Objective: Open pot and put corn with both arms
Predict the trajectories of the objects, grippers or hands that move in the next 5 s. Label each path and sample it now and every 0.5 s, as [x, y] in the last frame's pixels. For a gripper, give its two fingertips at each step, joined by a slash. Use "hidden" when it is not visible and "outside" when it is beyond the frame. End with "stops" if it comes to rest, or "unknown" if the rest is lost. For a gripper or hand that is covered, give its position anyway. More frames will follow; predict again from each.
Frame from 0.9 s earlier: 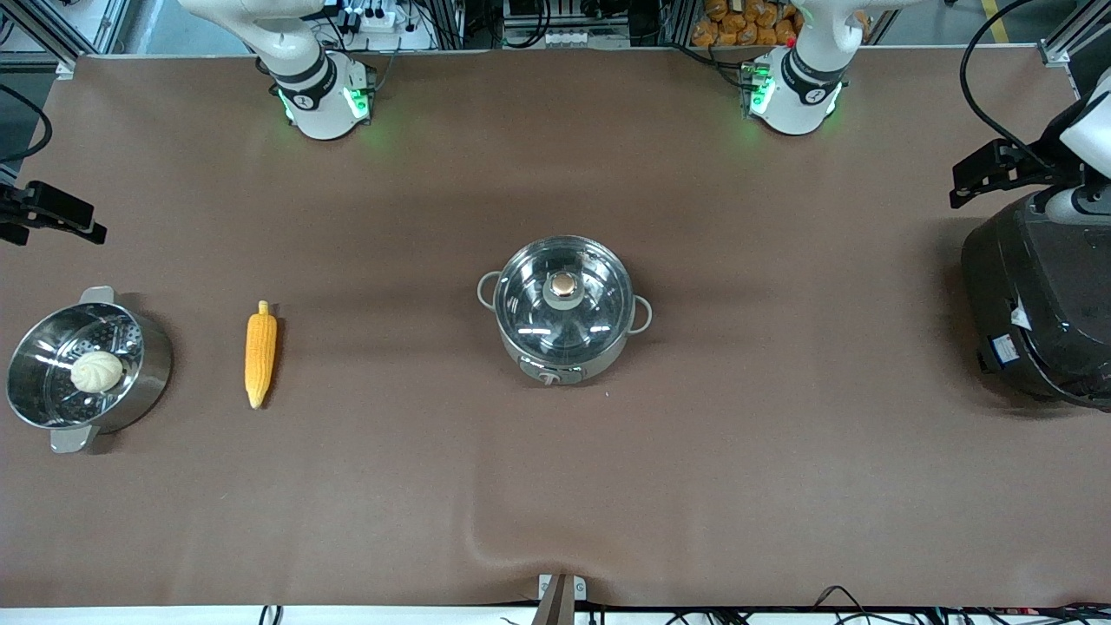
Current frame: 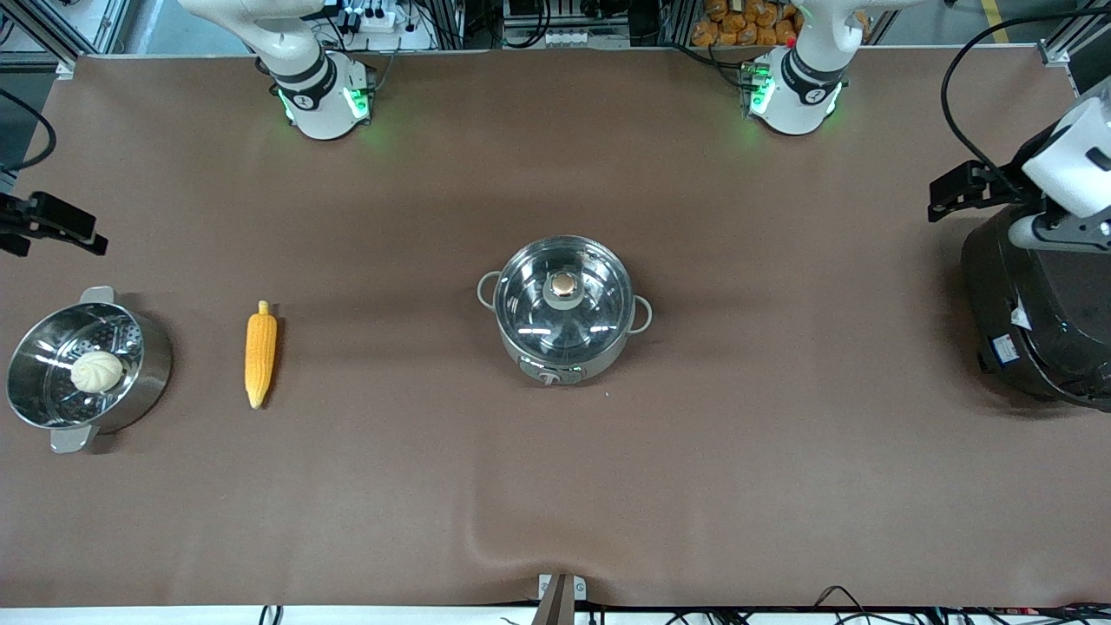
yellow corn cob: [260, 354] [260, 354] [260, 354] [260, 354] [260, 354] [257, 352] [248, 347] [242, 350] [345, 332] [465, 306] [540, 297]
glass pot lid with knob: [562, 297] [562, 297] [562, 297] [562, 297] [562, 297] [562, 297] [562, 297] [564, 296] [682, 332] [786, 355] [806, 359]
robot's left gripper: [931, 217]/[1006, 222] [856, 242]/[926, 246] [698, 271]/[762, 267] [550, 279]/[605, 272] [548, 292]/[600, 286] [538, 291]/[589, 286] [547, 294]/[574, 290] [548, 292]/[576, 288] [645, 319]/[675, 308] [811, 367]/[837, 351] [801, 364]/[825, 349]
robot's right gripper: [35, 252]/[105, 251] [107, 307]/[167, 307] [182, 327]/[233, 326] [223, 344]/[270, 340] [231, 359]/[277, 355] [249, 363]/[274, 361] [254, 362]/[275, 358] [227, 363]/[247, 358] [317, 353]/[337, 347] [468, 306]/[488, 303] [544, 305]/[562, 305]

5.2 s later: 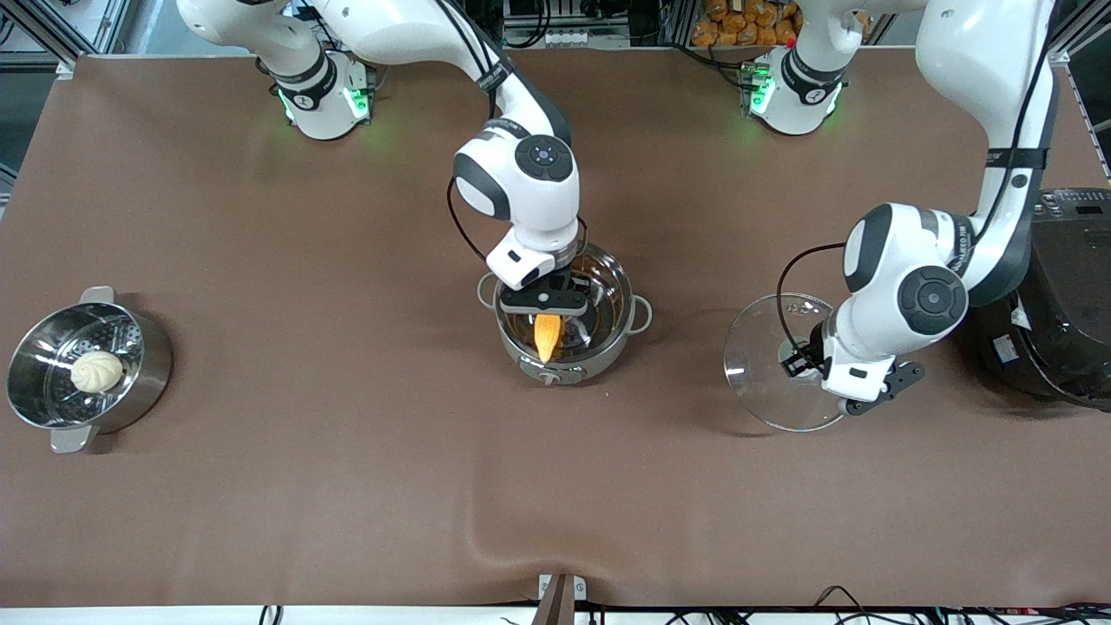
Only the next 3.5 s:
glass pot lid with knob: [793, 363] [778, 370] [767, 375] stops
robot's left gripper: [790, 367]/[813, 353] [774, 374]/[796, 361] [767, 379]/[794, 364] [782, 382]/[827, 359] [855, 303]/[916, 288] [932, 217]/[1010, 215] [927, 193]/[1003, 196] [928, 193]/[1004, 196]
robot's right gripper: [538, 314]/[557, 314] [514, 314]/[564, 317] [364, 362]/[419, 367] [203, 330]/[258, 343] [91, 260]/[163, 270] [54, 261]/[119, 270] [35, 260]/[108, 265] [45, 260]/[115, 264]

